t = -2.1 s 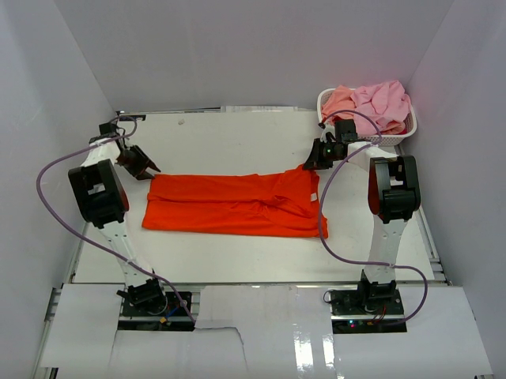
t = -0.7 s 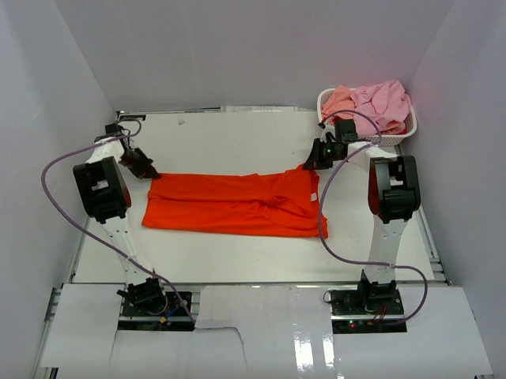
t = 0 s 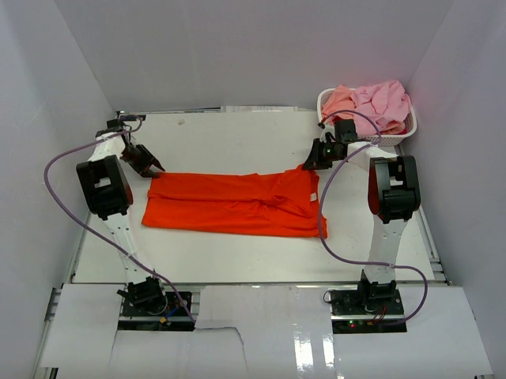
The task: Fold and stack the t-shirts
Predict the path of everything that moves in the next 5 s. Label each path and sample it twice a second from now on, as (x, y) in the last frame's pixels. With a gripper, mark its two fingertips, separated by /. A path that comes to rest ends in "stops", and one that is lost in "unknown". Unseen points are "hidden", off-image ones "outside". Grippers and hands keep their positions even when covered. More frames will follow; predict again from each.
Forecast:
robot's left gripper: (158, 177)/(163, 171) (158, 177)/(161, 174) (159, 176)/(159, 176) (155, 175)/(155, 175) (154, 175)/(154, 175) (155, 175)/(155, 175) (153, 166)/(157, 163) (154, 132)/(161, 127) (199, 157)/(205, 152) (226, 167)/(231, 164) (227, 166)/(232, 162)
robot's right gripper: (303, 168)/(303, 168) (302, 168)/(302, 168) (302, 168)/(302, 168) (303, 168)/(303, 168) (309, 169)/(309, 169) (308, 169)/(313, 171) (308, 156)/(320, 159) (286, 155)/(298, 153) (274, 177)/(283, 174) (268, 191)/(276, 188) (269, 191)/(272, 189)

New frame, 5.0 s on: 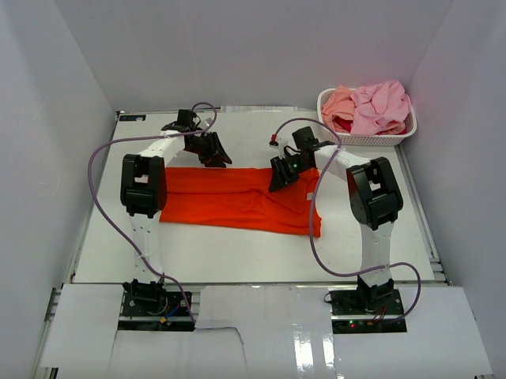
robot's left gripper: (227, 166)/(232, 162) (227, 166)/(232, 162) (227, 167)/(232, 163) (227, 168)/(233, 165) (225, 171)/(231, 168) (222, 175)/(227, 171) (218, 175)/(224, 171) (218, 175)/(224, 171) (209, 150)/(217, 146) (237, 159)/(246, 158) (240, 169)/(248, 166)
robot's right gripper: (269, 190)/(272, 189) (264, 192)/(265, 191) (262, 207)/(263, 206) (255, 217)/(265, 211) (260, 188)/(272, 180) (284, 172)/(299, 170) (292, 174)/(307, 173) (298, 173)/(313, 172) (292, 151)/(313, 147) (281, 193)/(298, 185) (280, 196)/(297, 182)

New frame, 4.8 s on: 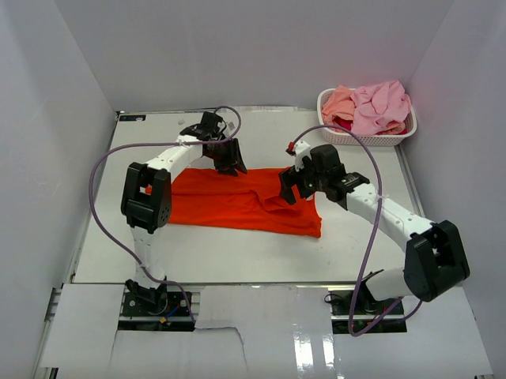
robot's left gripper: (238, 174)/(247, 172) (240, 163)/(248, 160) (237, 166)/(245, 162) (235, 166)/(243, 162) (235, 166)/(243, 162) (235, 167)/(243, 163) (235, 168)/(243, 165) (234, 169)/(242, 166) (224, 176)/(232, 171) (184, 174)/(190, 167) (154, 168)/(159, 159)
robot's right gripper: (280, 195)/(297, 183) (276, 199)/(286, 188) (272, 200)/(281, 188) (270, 195)/(275, 188) (269, 196)/(270, 195) (265, 201)/(266, 199) (259, 208)/(260, 207) (256, 207)/(264, 198) (297, 168)/(312, 166) (304, 175)/(319, 177) (313, 176)/(325, 179)

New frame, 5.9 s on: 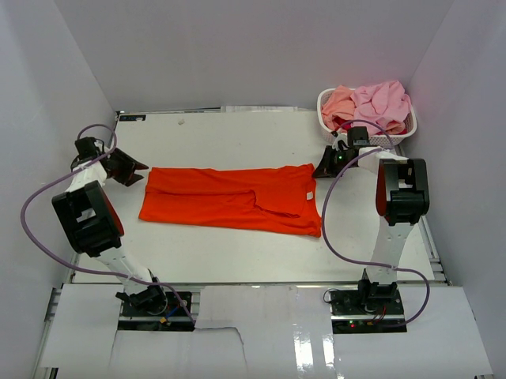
robot's left gripper: (142, 176)/(147, 167) (143, 174)/(147, 165) (145, 172)/(149, 163) (150, 172)/(154, 164) (154, 172)/(157, 167) stops
robot's right gripper: (313, 176)/(313, 176) (316, 175)/(316, 175) (316, 175)/(316, 175) (316, 175)/(316, 175) (316, 175)/(316, 175) (316, 175)/(316, 175) (318, 177)/(318, 177) (316, 173)/(323, 176) (320, 160)/(328, 163) (312, 162)/(320, 165) (308, 161)/(314, 164)

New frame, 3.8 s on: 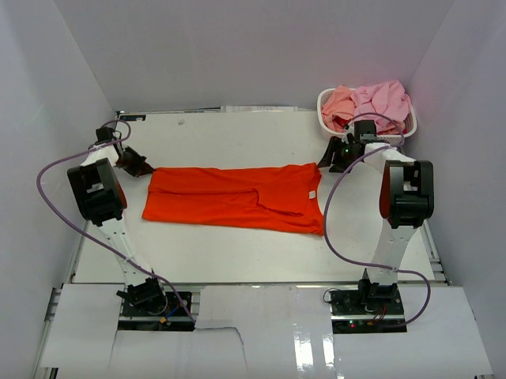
robot's right gripper: (319, 166)/(329, 170) (315, 161)/(322, 164) (309, 160)/(315, 162) (309, 162)/(314, 164) (311, 163)/(311, 163) (315, 167)/(315, 167) (319, 167)/(319, 167) (320, 170)/(320, 170) (324, 169)/(324, 169) (326, 169)/(327, 169) (322, 161)/(330, 165)

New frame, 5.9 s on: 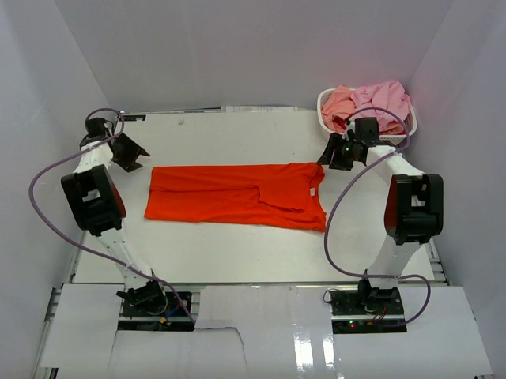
robot's left gripper: (142, 165)/(149, 154) (142, 190)/(148, 179) (137, 201)/(143, 189) (137, 211)/(141, 199) (136, 214)/(140, 202) (136, 215)/(140, 203) (137, 218)/(141, 206) (138, 219)/(142, 207) (140, 224)/(144, 213) (136, 224)/(139, 213) (146, 223)/(149, 215)
robot's right gripper: (319, 163)/(329, 166) (321, 195)/(332, 197) (321, 216)/(331, 218) (319, 227)/(328, 229) (317, 228)/(325, 230) (319, 230)/(324, 231) (317, 227)/(325, 228) stops

